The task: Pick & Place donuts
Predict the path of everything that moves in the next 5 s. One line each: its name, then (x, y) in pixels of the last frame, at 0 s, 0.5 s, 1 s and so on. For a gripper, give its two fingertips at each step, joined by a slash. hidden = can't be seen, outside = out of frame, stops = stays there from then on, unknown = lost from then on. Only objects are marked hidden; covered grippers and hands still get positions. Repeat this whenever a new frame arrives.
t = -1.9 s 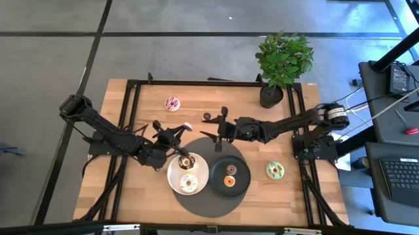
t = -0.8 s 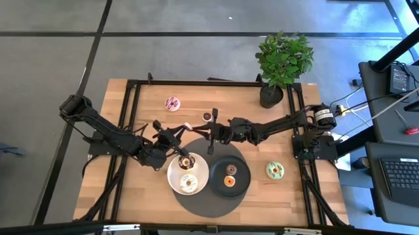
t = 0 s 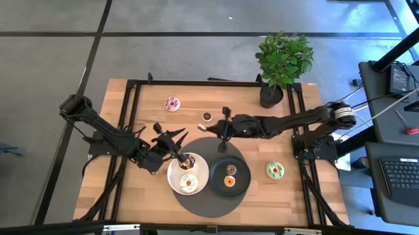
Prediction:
small purple donut: (202, 127) (218, 168) (217, 175) stops
robot's right gripper: (206, 130)/(206, 130) (222, 170)/(222, 170) (222, 177)/(222, 177) (222, 177)/(221, 176) (222, 177)/(222, 176) (220, 179)/(220, 179) stops

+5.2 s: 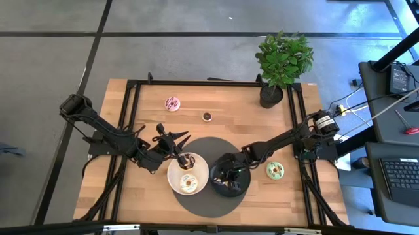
large green donut: (275, 170) (275, 170) (275, 170) (275, 170) (275, 170) (275, 170) (275, 170) (275, 170) (247, 152) (226, 140) (216, 136)
robot's left gripper: (188, 132)/(191, 135) (189, 132)/(191, 135) (188, 132)/(191, 135) (191, 133)/(193, 136) (190, 133)/(192, 136) (193, 134)/(195, 138) (195, 137)/(196, 140) (195, 137)/(196, 140) (196, 138)/(198, 141) (202, 137)/(203, 140) (202, 136)/(205, 143)
robot's right gripper: (222, 182)/(222, 181) (221, 182)/(221, 177) (224, 173)/(224, 168) (225, 171)/(225, 166) (255, 149)/(258, 144) (269, 158)/(273, 153) (277, 167)/(281, 163) (277, 168)/(279, 166) (261, 153)/(261, 153) (226, 132)/(226, 131) (217, 130)/(218, 129)

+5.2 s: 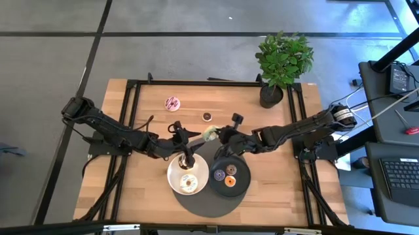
large green donut: (211, 134) (210, 135) (209, 136) (209, 145) (199, 163) (198, 171) stops
robot's left gripper: (201, 134)/(205, 142) (201, 133)/(204, 141) (202, 135)/(203, 138) (203, 141)/(203, 141) (195, 162)/(195, 162) (194, 167)/(194, 167) (197, 171)/(197, 172) (196, 173)/(197, 173) (197, 170)/(198, 170) (196, 169)/(199, 171) (188, 156)/(192, 159)
robot's right gripper: (215, 131)/(215, 130) (213, 133)/(213, 133) (211, 136)/(212, 135) (215, 137)/(216, 132) (228, 131)/(230, 123) (227, 130)/(230, 121) stops

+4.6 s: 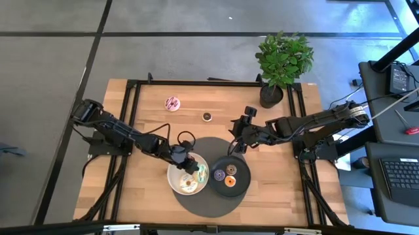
robot's left gripper: (196, 167)/(199, 169) (185, 150)/(188, 153) (189, 130)/(193, 134) stops
robot's right gripper: (229, 130)/(231, 122) (225, 124)/(228, 116) (211, 116)/(214, 109) (210, 115)/(212, 111) (208, 115)/(210, 111) stops

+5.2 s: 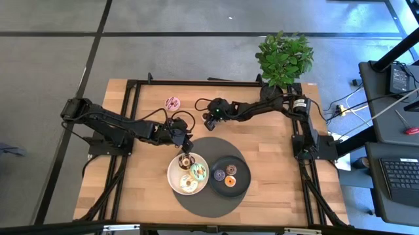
small chocolate donut: (207, 117) (207, 117) (208, 117) (217, 132) (224, 158) (227, 171) (227, 175) stops
robot's right gripper: (206, 118)/(210, 114) (206, 116)/(208, 114) (207, 115)/(208, 115) (215, 127)/(216, 126) (225, 158)/(225, 157) (228, 173)/(228, 172) (227, 174)/(227, 173) (227, 173)/(227, 172) (227, 174)/(228, 170) (228, 174)/(229, 169) (230, 172)/(230, 167)

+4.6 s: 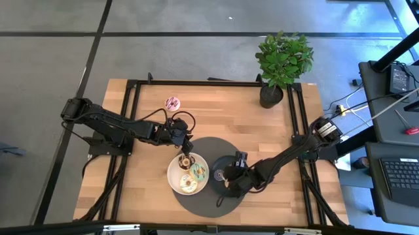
large pink striped donut: (172, 104) (172, 104) (172, 104) (172, 104) (172, 104) (172, 104) (172, 104) (173, 103) (180, 123) (180, 156) (181, 175)
robot's left gripper: (189, 132)/(193, 136) (188, 129)/(192, 133) (184, 121)/(188, 125) (178, 108)/(182, 111) (167, 99)/(172, 100) (165, 103)/(169, 104) (165, 102)/(170, 103) (168, 103)/(170, 103) (178, 117)/(178, 118) (176, 153)/(176, 154) (180, 171)/(180, 172)
robot's right gripper: (228, 174)/(229, 168) (233, 170)/(234, 165) (235, 160)/(235, 158) (238, 143)/(238, 143) (241, 140)/(241, 139) stops

